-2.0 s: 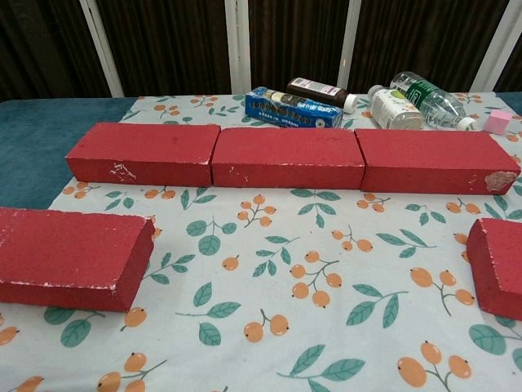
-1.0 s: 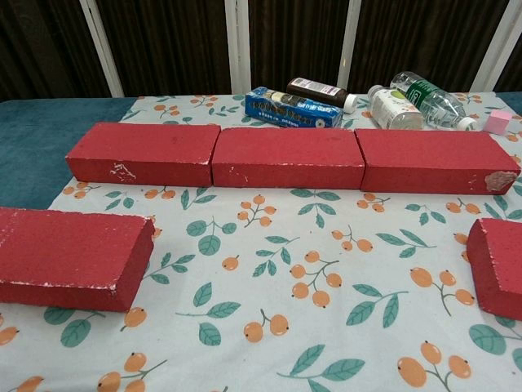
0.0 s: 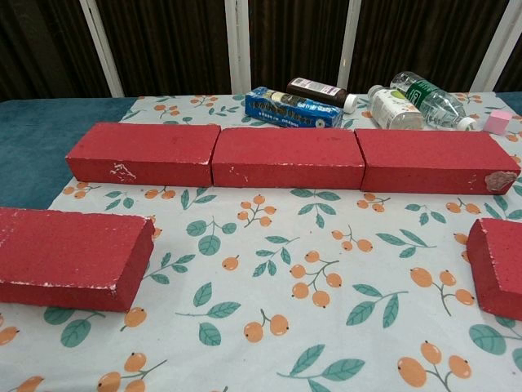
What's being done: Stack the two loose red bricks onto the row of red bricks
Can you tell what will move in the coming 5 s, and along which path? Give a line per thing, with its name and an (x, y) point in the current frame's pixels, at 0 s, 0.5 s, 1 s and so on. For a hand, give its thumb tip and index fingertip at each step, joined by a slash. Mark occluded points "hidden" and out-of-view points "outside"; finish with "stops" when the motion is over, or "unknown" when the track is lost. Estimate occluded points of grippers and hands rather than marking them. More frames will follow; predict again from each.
red foam brick: (501, 268) (501, 268) (501, 267) (500, 260) (499, 255) (496, 217) (481, 120) (425, 105) (373, 103) (352, 120) (348, 130)
right robot hand: outside outside outside outside outside outside (520, 151)/(477, 72) (418, 130)/(381, 75) (366, 122)/(338, 74) (347, 139)/(320, 90) (343, 150)/(316, 100)

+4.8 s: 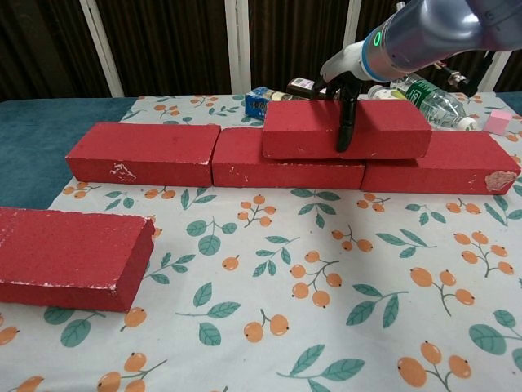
red foam brick: (346, 130) (352, 130) (356, 131) stops
right robot hand: (341, 150)/(313, 100) (347, 150)/(319, 100) (350, 151)/(323, 100) (353, 153)/(326, 102) (352, 156)/(326, 104) (352, 158)/(325, 104) (352, 157)/(324, 103) (352, 149)/(323, 94) (368, 124)/(334, 62) (423, 90)/(396, 14) outside

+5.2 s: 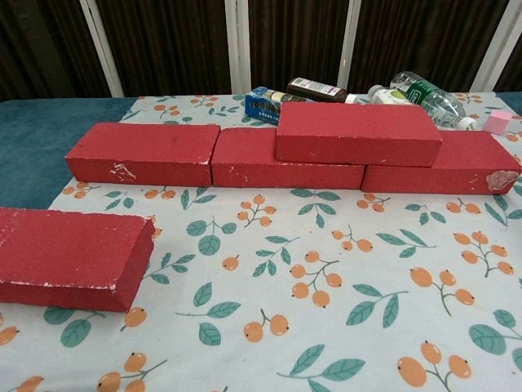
red foam brick: (59, 258) (59, 258) (59, 258) (59, 258) (59, 258) (59, 258) (59, 258) (62, 254) (63, 253) (65, 250) (66, 248)
left robot hand: outside outside outside (0, 254)/(31, 176) (0, 267)/(57, 187) (0, 279)/(59, 197) (0, 285)/(63, 202) (0, 285)/(74, 201) (6, 287)/(86, 206) (11, 283)/(91, 202) (14, 278)/(90, 203)

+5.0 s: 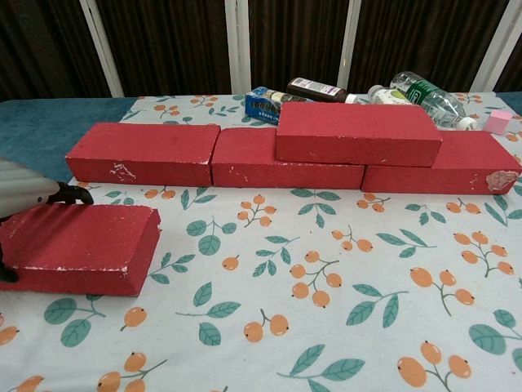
red foam brick: (66, 248) (85, 179) (120, 112) (156, 87) (174, 109) (179, 117) (188, 122) (197, 127) (198, 123) (206, 127) (203, 125)
left robot hand: (14, 278)/(90, 203) (46, 206)/(109, 137) (93, 131)/(142, 73) (137, 99)/(183, 52) (156, 119)/(203, 77) (163, 128)/(207, 86) (172, 134)/(214, 92) (181, 140)/(221, 98) (183, 135)/(222, 95) (189, 140)/(228, 98) (187, 138)/(226, 97)

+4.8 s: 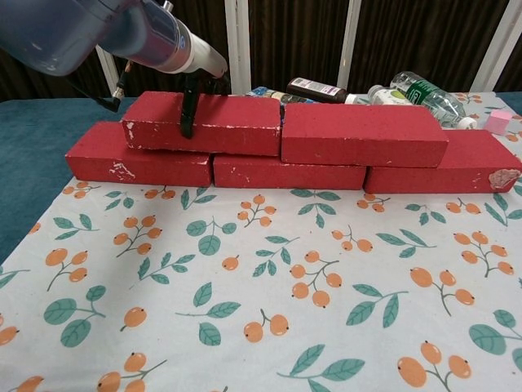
left robot hand: (187, 136)/(226, 96) (187, 140)/(226, 98) (186, 142)/(225, 100) (187, 144)/(225, 101) (188, 145)/(226, 101) (189, 148)/(228, 102) (189, 149)/(229, 101) (186, 145)/(224, 99) (187, 133)/(224, 84) (183, 127)/(228, 74) (175, 153)/(238, 97)

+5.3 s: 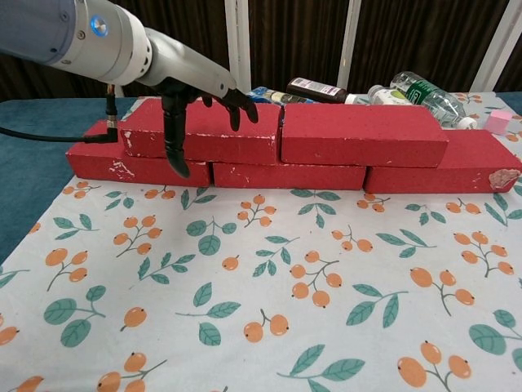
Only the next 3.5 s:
left robot hand: (186, 176)/(255, 120) (208, 203)/(279, 145) (219, 202)/(288, 145) (224, 198)/(291, 142) (226, 195)/(291, 138) (221, 185)/(284, 126) (199, 149)/(266, 82) outside

